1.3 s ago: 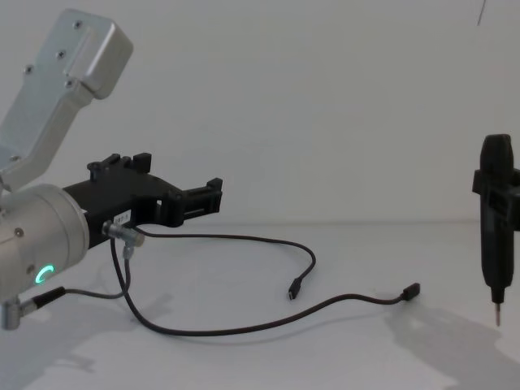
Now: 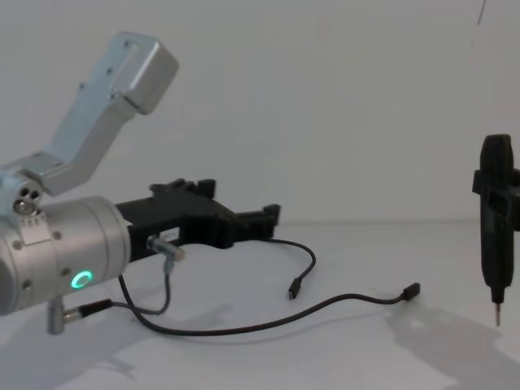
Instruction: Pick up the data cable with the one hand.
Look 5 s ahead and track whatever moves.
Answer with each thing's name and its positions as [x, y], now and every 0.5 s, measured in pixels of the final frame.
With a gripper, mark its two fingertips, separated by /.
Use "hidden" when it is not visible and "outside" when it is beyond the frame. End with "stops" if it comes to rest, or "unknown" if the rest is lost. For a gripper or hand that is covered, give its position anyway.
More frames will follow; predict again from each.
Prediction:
black data cable: [252, 288] [252, 288] [252, 288] [252, 288] [252, 288] [252, 288] [252, 288] [252, 288] [258, 290] [260, 277] [265, 273]
left gripper: [275, 222]/[209, 191] [331, 237]/[272, 209] [383, 258]/[331, 232] [397, 277]/[351, 250] [407, 292]/[366, 264] [401, 299]/[363, 269] [396, 306]/[363, 278] [383, 310]/[366, 293] [370, 307]/[366, 301] [377, 280]/[374, 272] [384, 264]/[381, 257]

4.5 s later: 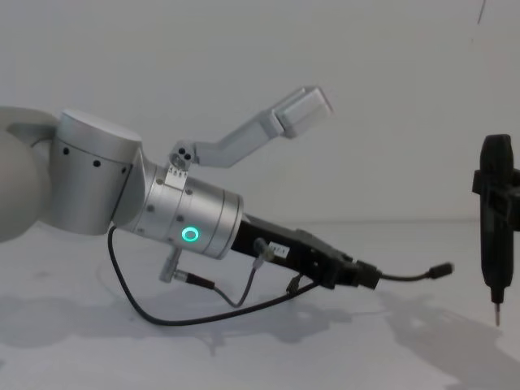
black voltage tester pen: [497, 219] [497, 209] [496, 176] [488, 136] [478, 142] [478, 149] [484, 144] [488, 141] [485, 144] [481, 146] [478, 149]
left gripper: [377, 280]/[374, 272] [384, 264]/[381, 257] [388, 257]/[386, 250] [388, 262]/[385, 254] stops
right gripper: [476, 182]/[507, 179] [477, 172]/[508, 169] [476, 139]/[508, 138] [470, 99]/[503, 98] [461, 106]/[494, 104] [461, 116]/[494, 114] [466, 110]/[500, 109] [470, 106]/[504, 105] [467, 108]/[501, 107] [463, 111]/[497, 110] [460, 114]/[494, 112]

